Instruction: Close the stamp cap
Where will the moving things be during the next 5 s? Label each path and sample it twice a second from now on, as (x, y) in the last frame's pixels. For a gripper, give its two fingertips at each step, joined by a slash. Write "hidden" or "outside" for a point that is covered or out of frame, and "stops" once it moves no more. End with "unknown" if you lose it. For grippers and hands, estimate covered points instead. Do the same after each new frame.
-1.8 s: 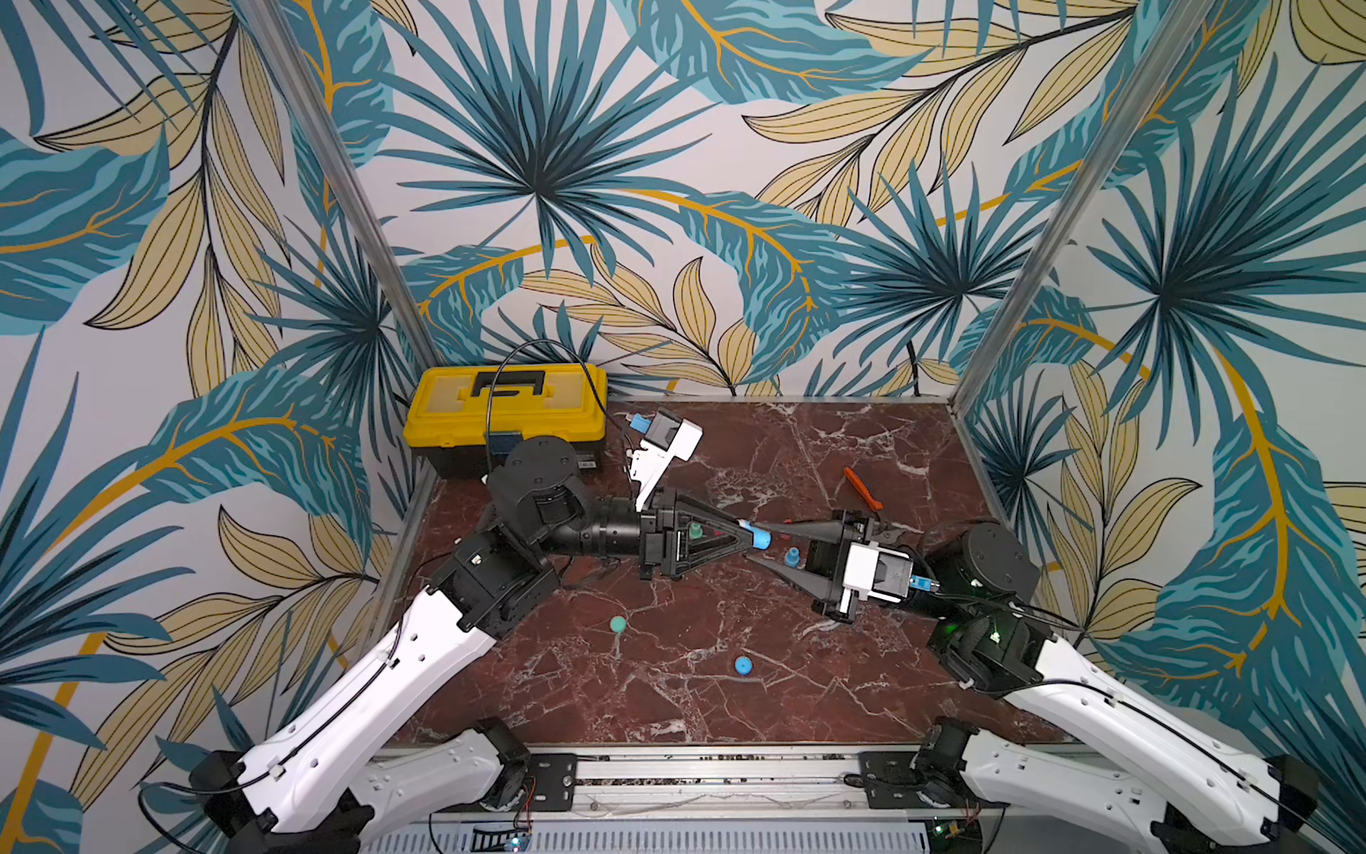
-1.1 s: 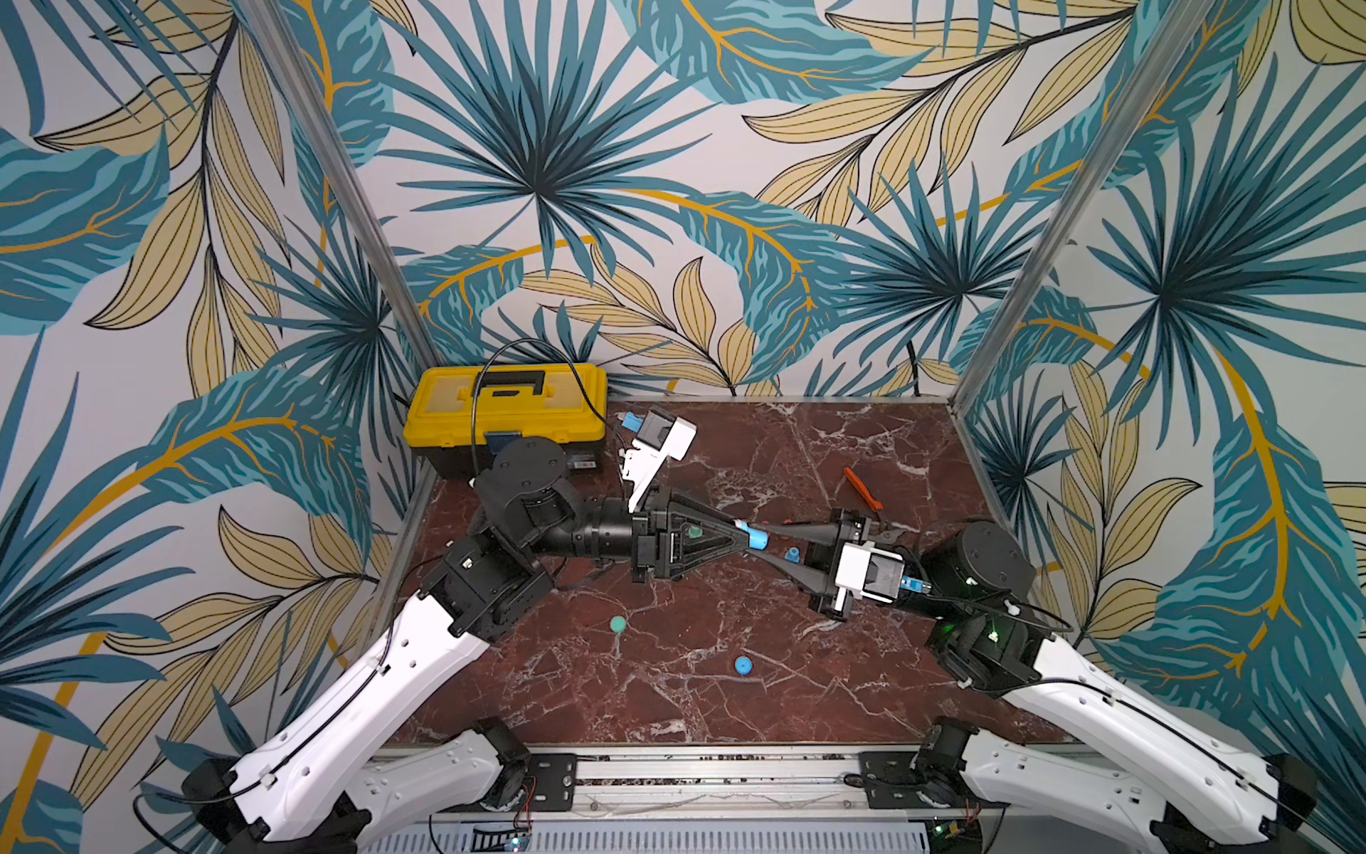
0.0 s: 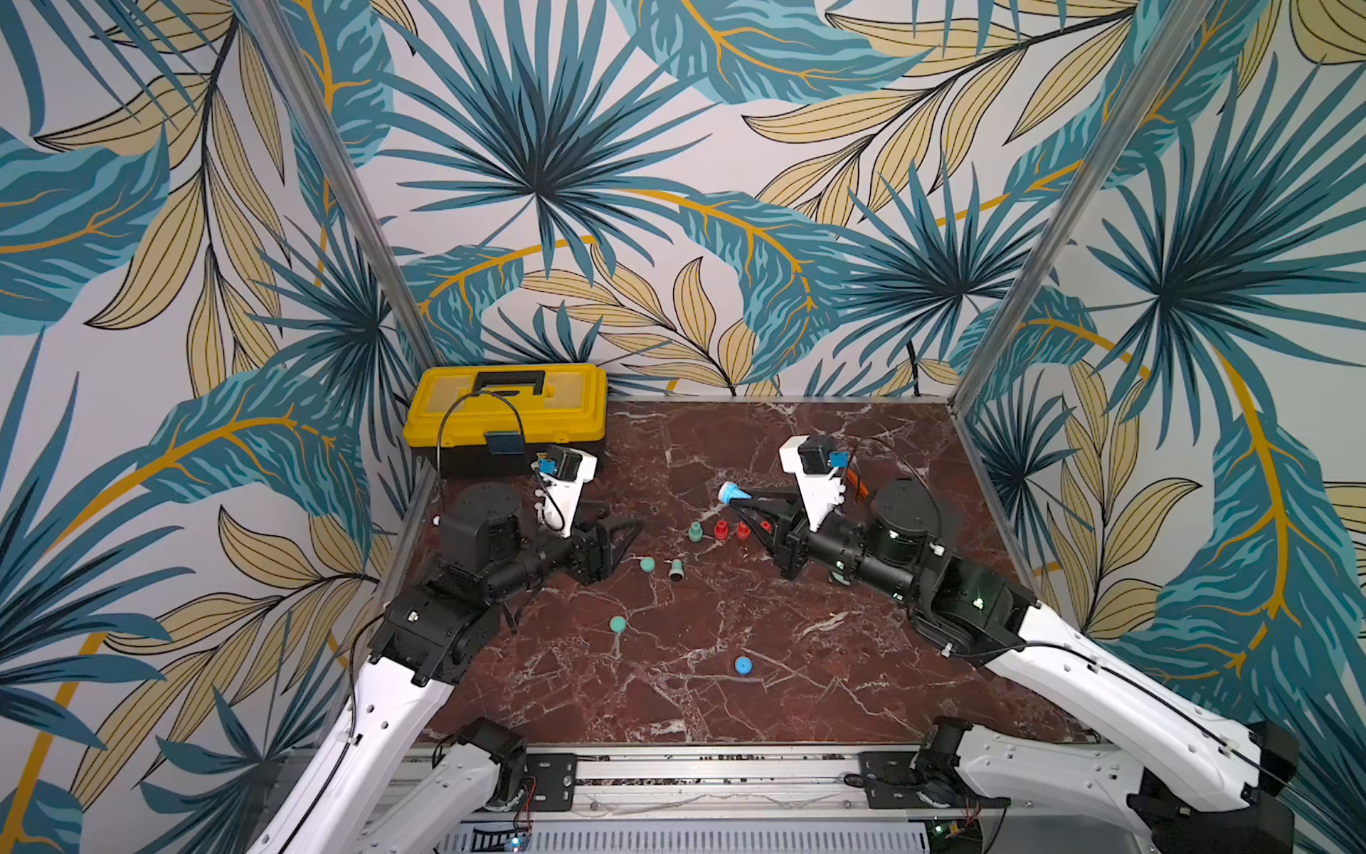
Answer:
blue stamp: (732, 493) (749, 585) hidden hidden hidden hidden hidden (743, 662) (747, 626) (766, 566) (771, 559)
blue stamp cap: (743, 664) (743, 664) (743, 664) (743, 664) (743, 664) hidden (743, 664) (743, 668) (747, 630) (766, 570) (771, 564)
robot's left gripper: (612, 507)/(642, 523) (582, 528)/(617, 546) (575, 524)/(613, 546) (569, 525)/(609, 548) stops
robot's right gripper: (730, 503)/(737, 496) (747, 589)/(755, 588) (743, 643)/(751, 642) (738, 654)/(746, 653) (741, 662)/(750, 661) (740, 667)/(749, 666) (742, 669)/(750, 667) (740, 669)/(748, 665) (746, 628)/(754, 624) (759, 566)/(767, 565) (764, 564)/(772, 563)

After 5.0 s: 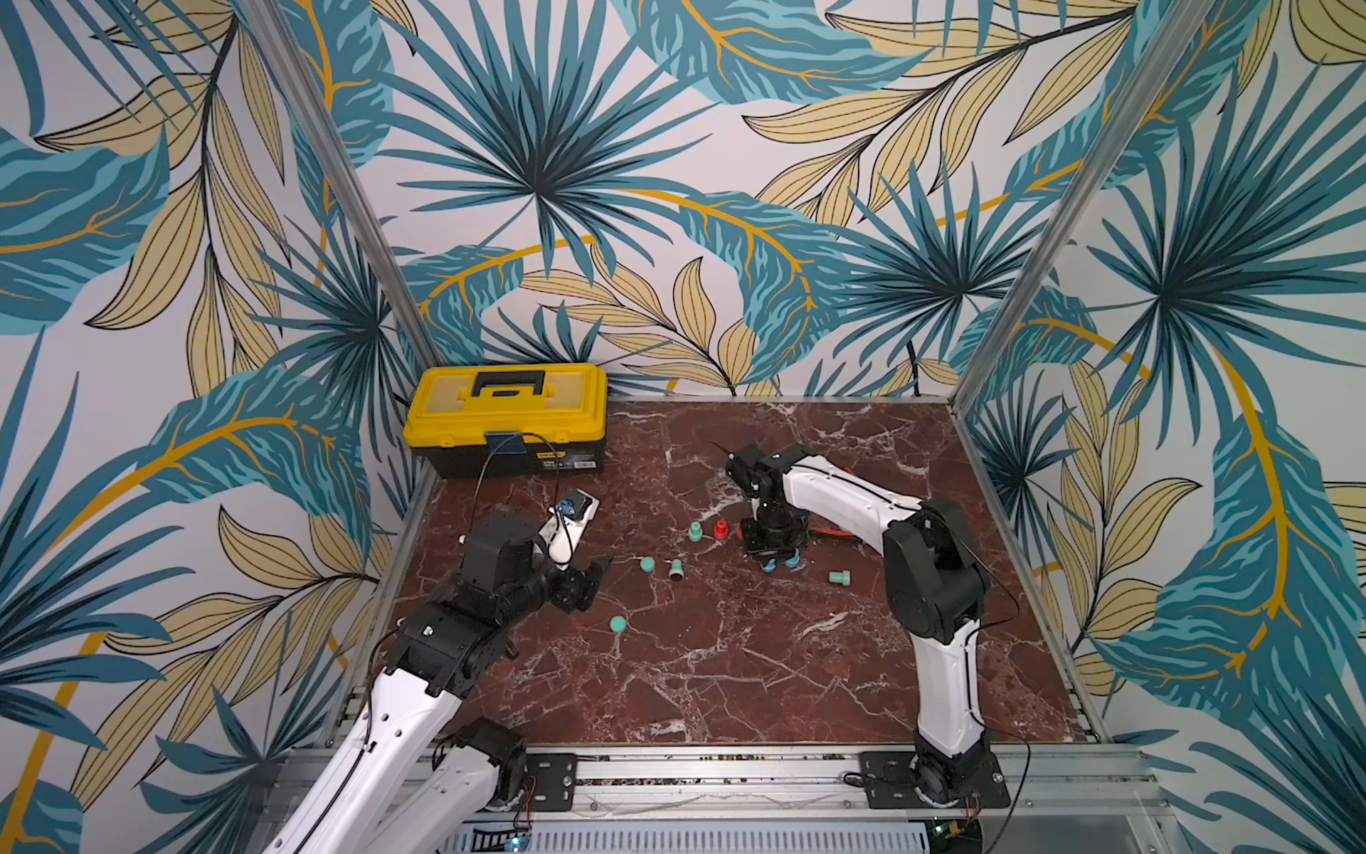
robot's right gripper: (764, 564)/(772, 563) (765, 561)/(772, 560) (760, 554)/(769, 553) (759, 552)/(769, 551) (759, 559)/(771, 557) (766, 542)/(782, 540) (820, 562)/(843, 563) (826, 572)/(844, 582) stops

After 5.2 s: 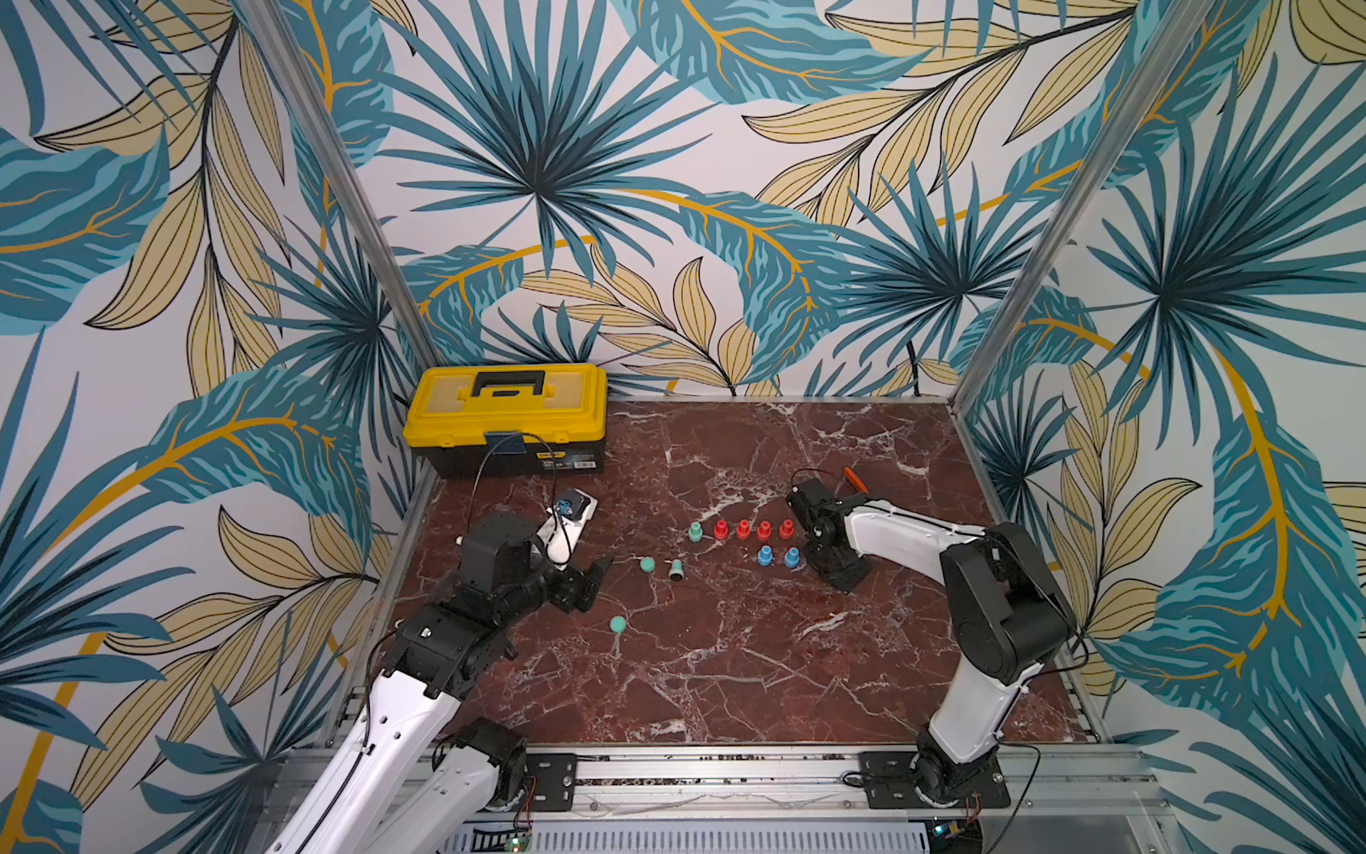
green stamp: hidden hidden (803, 508) (767, 533) hidden hidden hidden hidden (730, 499) (742, 495) (738, 490)
robot's left gripper: (566, 530)/(611, 558) (569, 531)/(613, 559) (604, 518)/(644, 536) (665, 521)/(702, 530) (699, 543)/(732, 543) (713, 552)/(736, 547) (718, 550)/(731, 547) (715, 530)/(727, 529) (729, 498)/(734, 496) (737, 493)/(740, 491) (737, 490)/(740, 488)
robot's right gripper: (832, 572)/(840, 579) (848, 551)/(855, 556) (818, 517)/(826, 516) (758, 545)/(761, 537) (735, 562)/(735, 553) (720, 559)/(720, 549) (717, 557)/(717, 547) (725, 542)/(732, 513) (745, 498)/(757, 469) (737, 504)/(742, 481) (732, 497)/(734, 485)

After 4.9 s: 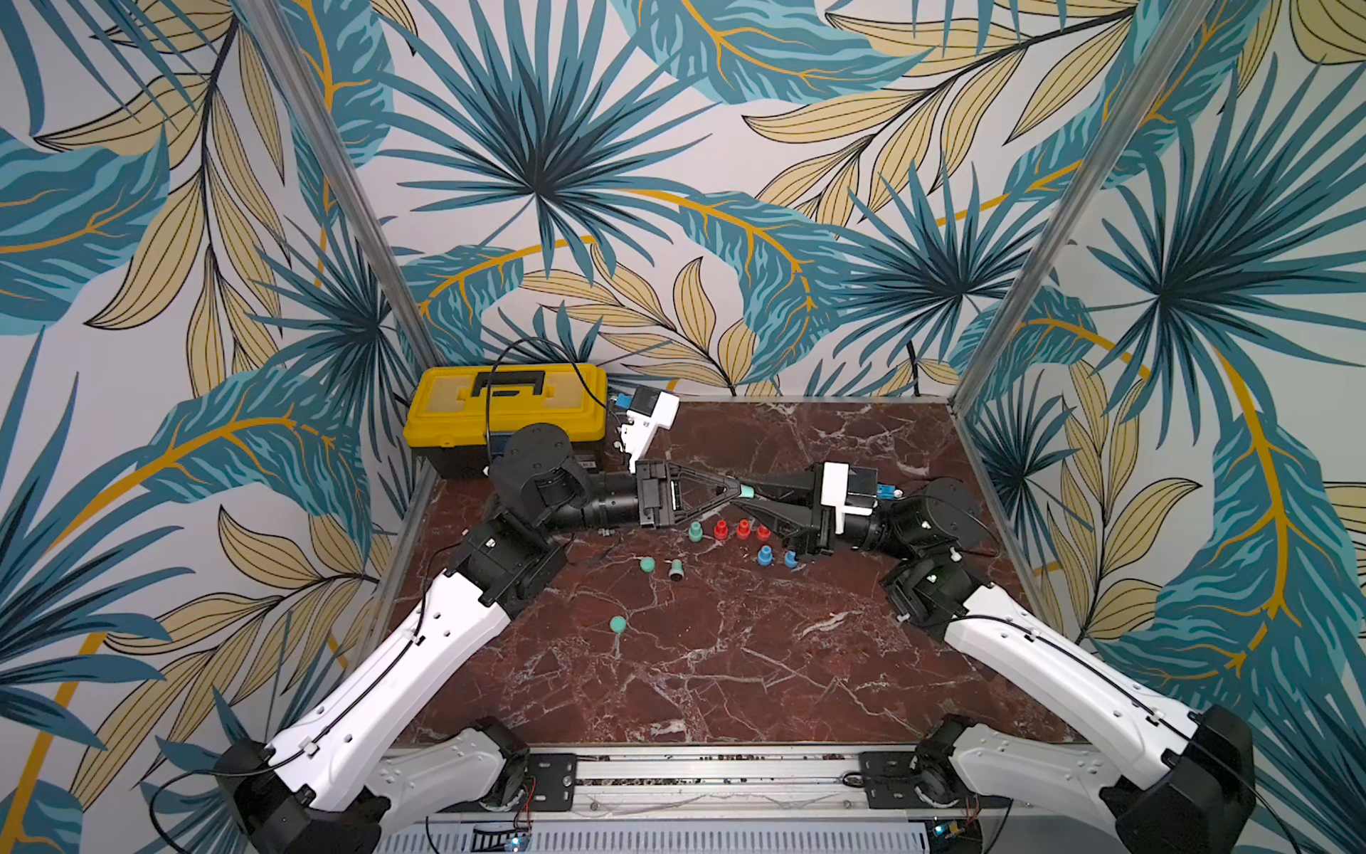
green stamp: (741, 493) (730, 483) (704, 455) (667, 511) (646, 547) (647, 561) (645, 558) (645, 552) (647, 552) (655, 574) (667, 616)
green stamp cap: (647, 564) (647, 564) (647, 564) (647, 564) (647, 564) (647, 568) (643, 561) (645, 554) (647, 555) (655, 578) (667, 620)
robot's left gripper: (737, 490)/(740, 488) (703, 496)/(714, 496) (622, 497)/(650, 499) (563, 528)/(593, 528) (544, 525)/(579, 528) stops
robot's right gripper: (733, 497)/(734, 485) (726, 489)/(728, 478) (701, 458)/(707, 453) (662, 509)/(669, 508) (641, 547)/(648, 547) (645, 566)/(652, 566) (643, 558)/(649, 557) (640, 548)/(647, 548) (646, 548)/(653, 548) (647, 571)/(654, 569) (673, 626)/(680, 622)

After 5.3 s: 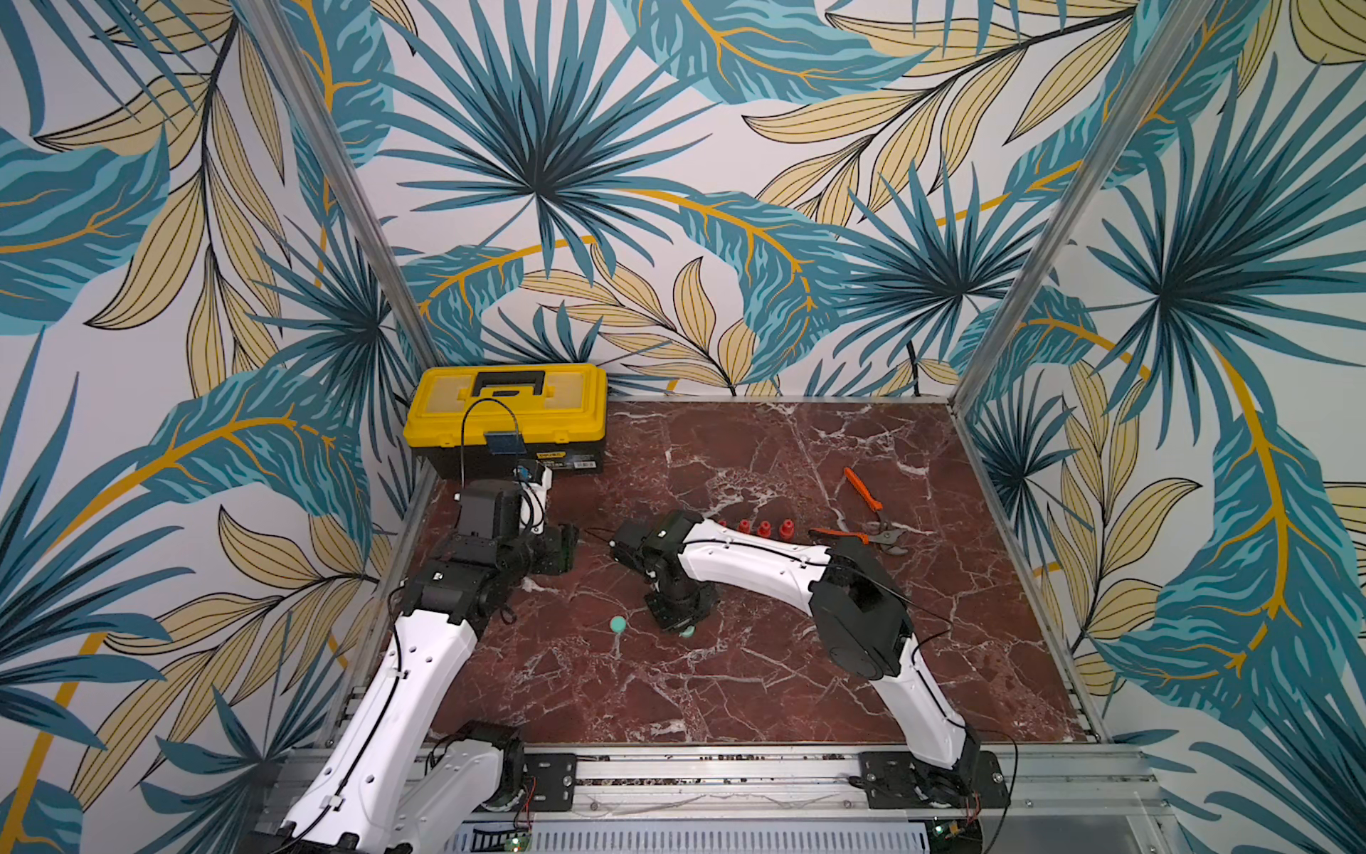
green stamp: (685, 626) (700, 597) (735, 559) stops
green stamp cap: (685, 630) (700, 601) (735, 563) stops
green stamp: hidden (677, 568) (677, 568) (677, 568) (677, 568) (677, 568) (677, 568) (677, 568) (677, 569) (674, 559) (662, 524)
robot's right gripper: (682, 630)/(689, 626) (690, 617)/(697, 613) (732, 559)/(740, 557) (739, 550)/(746, 549) (738, 552)/(750, 550) (733, 537)/(747, 535) (676, 554)/(695, 550) (667, 558)/(686, 556) (668, 566)/(681, 565) (672, 569)/(680, 568) (658, 508)/(666, 508)

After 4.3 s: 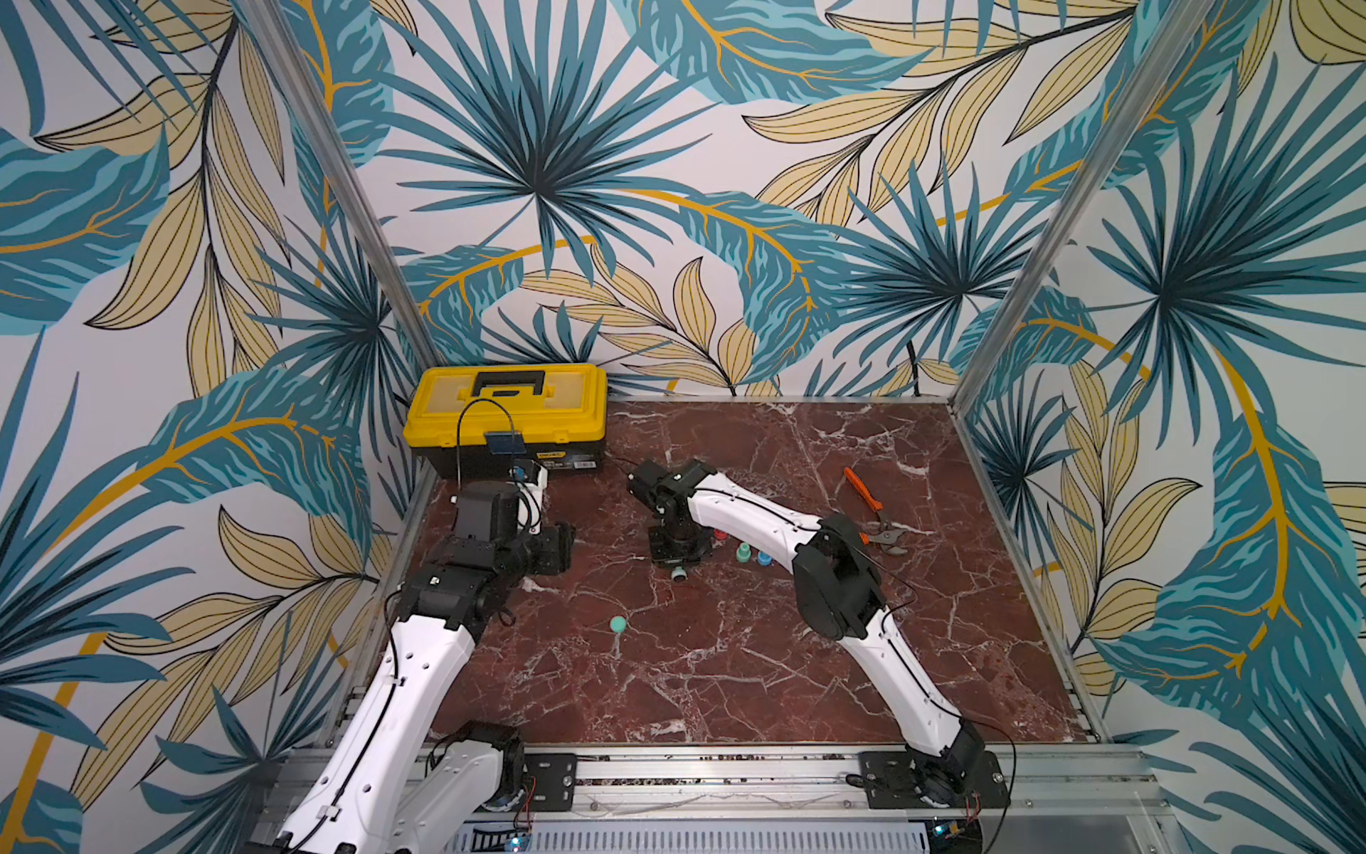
green stamp: (679, 570) (666, 536) (653, 501) (644, 477) (640, 472) (641, 470) (657, 496) (666, 519) (666, 529) stops
robot's left gripper: (534, 528)/(573, 531) (546, 531)/(582, 532) (585, 499)/(617, 506) (615, 485)/(645, 496) (629, 471)/(654, 480) (638, 471)/(650, 475) (657, 489)/(668, 500) (670, 524)/(677, 540) (670, 525)/(677, 542) (670, 523)/(677, 540) (650, 499)/(670, 532)
robot's right gripper: (672, 569)/(679, 567) (669, 548)/(677, 548) (650, 481)/(657, 483) (633, 464)/(638, 469) (630, 459)/(635, 464) (635, 459)/(639, 464) (663, 460)/(672, 469) (673, 515)/(679, 520) (670, 523)/(673, 526) stops

